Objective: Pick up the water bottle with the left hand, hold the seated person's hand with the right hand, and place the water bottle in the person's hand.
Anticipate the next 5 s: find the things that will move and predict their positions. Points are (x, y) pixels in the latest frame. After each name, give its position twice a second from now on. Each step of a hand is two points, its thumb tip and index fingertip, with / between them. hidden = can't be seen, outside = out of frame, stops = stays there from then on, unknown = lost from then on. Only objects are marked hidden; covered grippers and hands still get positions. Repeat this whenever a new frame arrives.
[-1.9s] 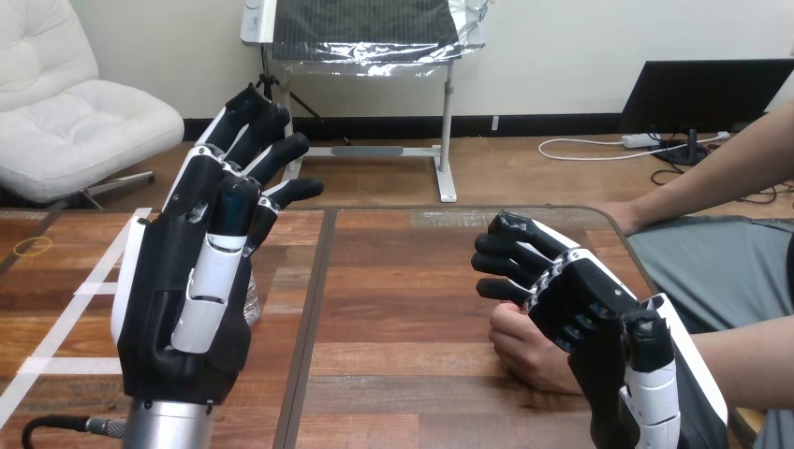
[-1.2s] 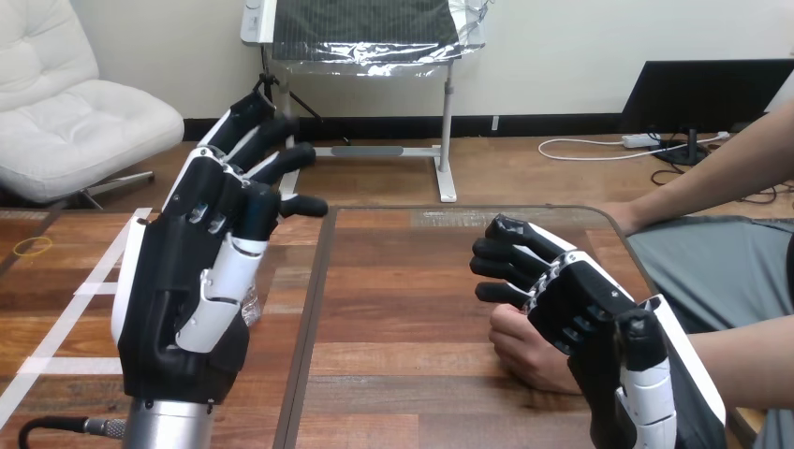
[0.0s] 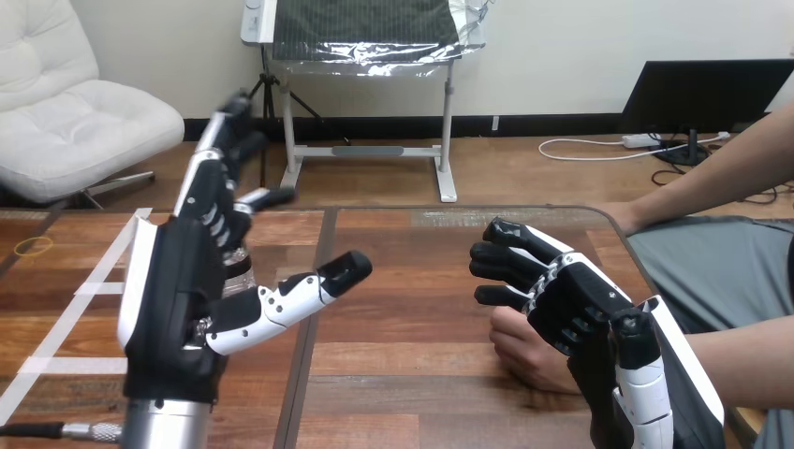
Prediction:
left robot hand: (366, 260)/(244, 94) (339, 257)/(189, 94) (289, 249)/(141, 115) (265, 242)/(116, 120) (250, 234)/(104, 123) (249, 231)/(114, 131) (251, 229)/(125, 140) (256, 224)/(138, 144) (262, 218)/(151, 147) (270, 217)/(161, 146) (274, 221)/(166, 153)
right robot hand: (630, 315)/(488, 231) (630, 315)/(488, 231) (630, 315)/(488, 231) (629, 315)/(487, 231) (629, 315)/(486, 231) (628, 315)/(486, 231) (628, 314)/(486, 231) (631, 312)/(487, 227) (634, 309)/(488, 224) (638, 307)/(492, 223) (644, 306)/(496, 222)

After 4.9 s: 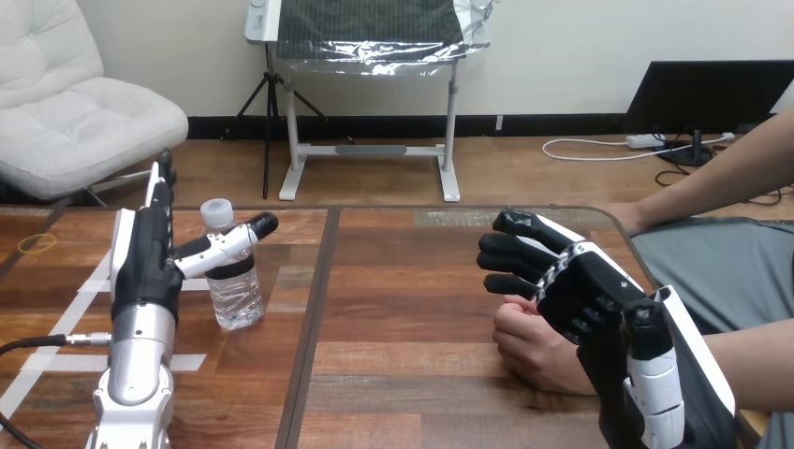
left robot hand: (274, 221)/(166, 151) (274, 222)/(167, 158) (274, 224)/(167, 164) (276, 226)/(170, 171) (277, 229)/(174, 178) (280, 228)/(177, 182) (284, 227)/(181, 184) (288, 230)/(187, 189) (291, 234)/(192, 195) (294, 238)/(196, 200) (296, 244)/(201, 202)

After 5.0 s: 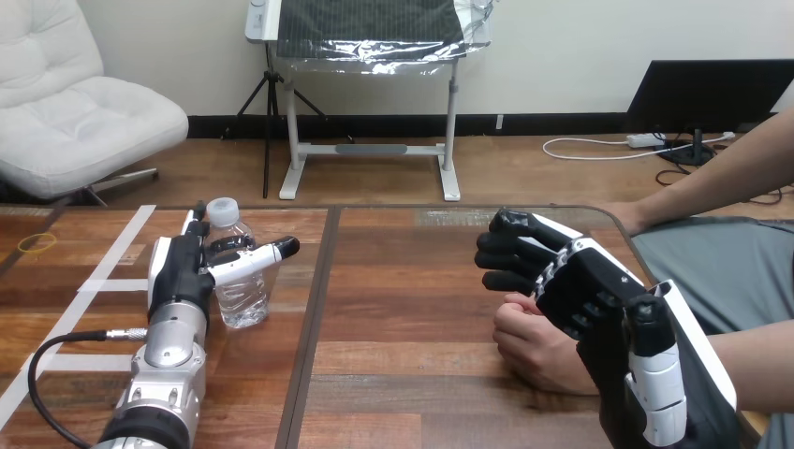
clear plastic water bottle: (236, 265) (237, 267) (242, 271) (247, 275) (252, 280) (256, 279) (256, 271) (259, 273) (259, 306) (254, 326) (259, 325)
left robot hand: (296, 244)/(201, 202) (294, 251)/(205, 212) (289, 249)/(212, 221) (287, 248)/(221, 229) (290, 249)/(241, 233) (295, 248)/(247, 231) (297, 240)/(252, 223) (300, 242)/(259, 223) (300, 273)/(259, 254) (296, 293)/(257, 273) (304, 293)/(265, 271)
right robot hand: (646, 301)/(493, 222) (650, 299)/(491, 220) (651, 299)/(492, 219) (651, 299)/(493, 218) (651, 299)/(493, 218) (651, 299)/(493, 218) (646, 295)/(501, 218) (630, 291)/(515, 217) (608, 295)/(527, 218) (577, 299)/(533, 217) (572, 325)/(547, 218)

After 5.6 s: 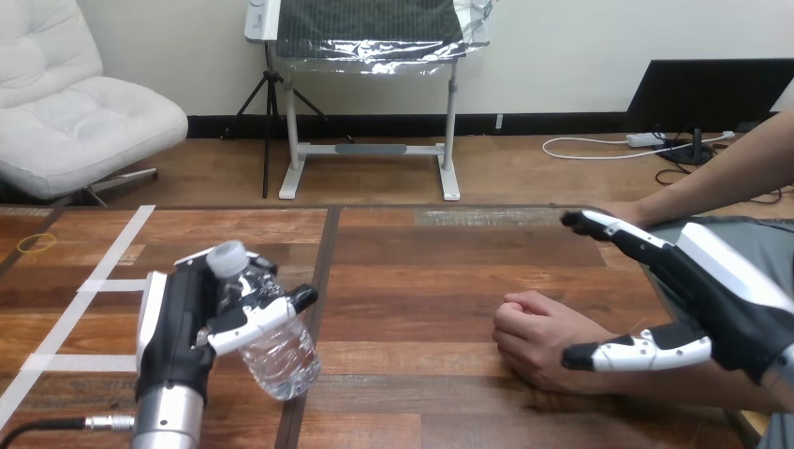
clear plastic water bottle: (264, 322) (274, 304) (282, 278) (289, 231) (296, 178) (302, 138) (306, 107) stops
left robot hand: (314, 293)/(274, 268) (328, 277)/(288, 249) (340, 256)/(300, 223) (352, 215)/(310, 172) (369, 168)/(322, 113) (382, 133)/(333, 75) (392, 104)/(341, 44) (390, 102)/(339, 44) (387, 100)/(336, 43) stops
right robot hand: (566, 357)/(563, 218) (588, 357)/(585, 235) (610, 362)/(604, 249) (624, 375)/(610, 264) (628, 388)/(605, 280) (631, 402)/(602, 295) (634, 414)/(599, 307) (636, 420)/(600, 312) (636, 421)/(603, 316) (636, 418)/(608, 316) (636, 418)/(613, 319)

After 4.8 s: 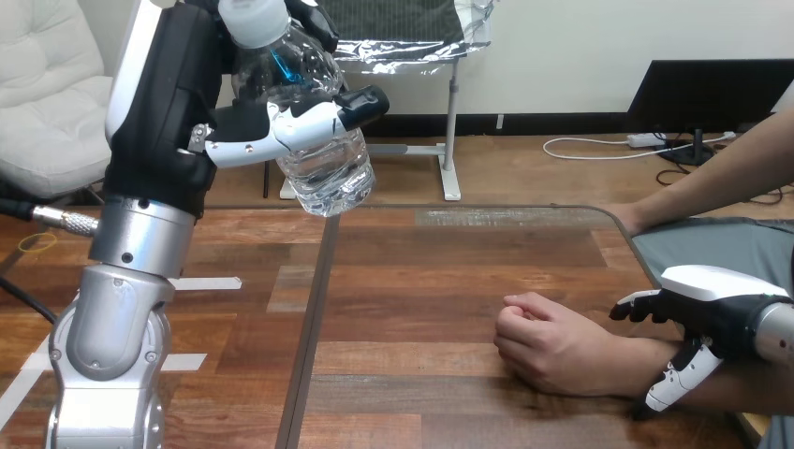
clear plastic water bottle: (301, 105) (300, 105) (298, 105) (288, 102) (276, 100) stops
left robot hand: (385, 98)/(335, 43) (383, 97)/(333, 43) (381, 97)/(331, 43) (371, 93)/(319, 39) (362, 89)/(308, 33) (360, 88)/(306, 32) stops
right robot hand: (636, 417)/(610, 315) (636, 419)/(617, 324) (636, 422)/(622, 331) (637, 420)/(622, 331) (636, 415)/(621, 330) (632, 409)/(622, 329) (632, 405)/(623, 326) (632, 402)/(624, 323) (631, 401)/(625, 322) (633, 401)/(628, 325) (634, 405)/(632, 329)

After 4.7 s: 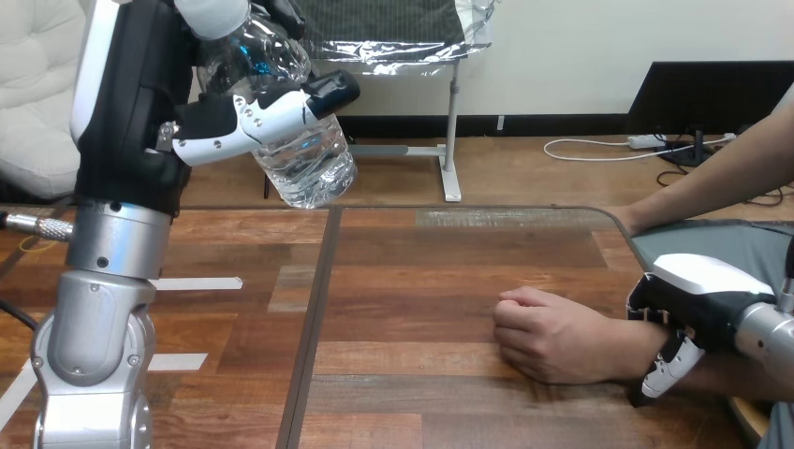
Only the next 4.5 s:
clear plastic water bottle: (270, 97) (271, 101) (275, 105) (285, 113) (293, 121) (300, 127) (311, 134) (325, 141) (351, 164) (377, 187)
left robot hand: (356, 86)/(301, 31) (355, 88)/(301, 37) (358, 91)/(304, 42) (363, 100)/(311, 52) (367, 108)/(317, 61) (372, 111)/(323, 68) (380, 117)/(333, 76) (391, 124)/(346, 86) (411, 147)/(371, 110) (432, 170)/(397, 135)
right robot hand: (634, 402)/(630, 326) (635, 407)/(633, 331) (637, 405)/(635, 329) (635, 390)/(634, 315) (630, 372)/(632, 295) (627, 356)/(630, 276) (626, 347)/(629, 265) (627, 342)/(630, 260) (611, 332)/(616, 250) (596, 322)/(602, 240)
person's left hand: (500, 295)/(499, 315) (503, 294)/(500, 315) (503, 292)/(497, 316) (498, 274)/(481, 301) (493, 250)/(462, 289) (487, 228)/(446, 287) (485, 220)/(441, 283) (485, 220)/(443, 277) (469, 220)/(434, 273) (453, 220)/(424, 269)

